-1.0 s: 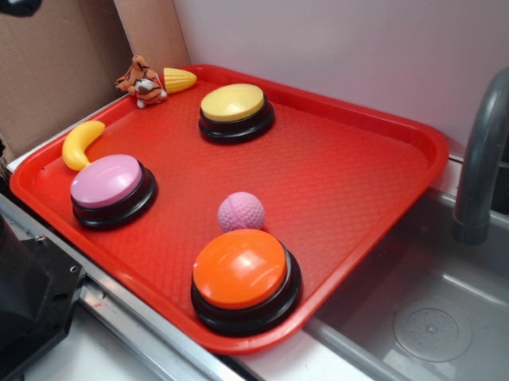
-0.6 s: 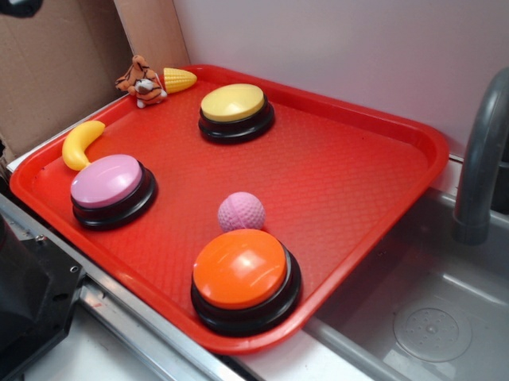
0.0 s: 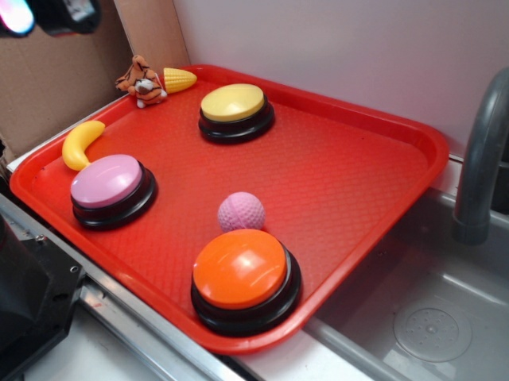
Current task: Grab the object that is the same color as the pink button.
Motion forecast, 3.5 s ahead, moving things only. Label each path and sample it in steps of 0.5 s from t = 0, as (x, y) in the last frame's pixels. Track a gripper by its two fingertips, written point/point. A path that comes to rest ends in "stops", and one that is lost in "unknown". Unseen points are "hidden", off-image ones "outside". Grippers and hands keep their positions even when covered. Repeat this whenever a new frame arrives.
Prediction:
pink golf ball: (241, 214) (241, 214) (241, 214) (241, 214) (237, 219) (230, 217) (221, 181) (211, 145)
robot's right gripper: (34, 39)/(84, 34) (92, 90)/(163, 75) (160, 155)/(235, 139) (216, 192)/(285, 179) (238, 219)/(306, 212) (223, 245)/(280, 242) (222, 232)/(265, 229) (206, 158)/(244, 159)

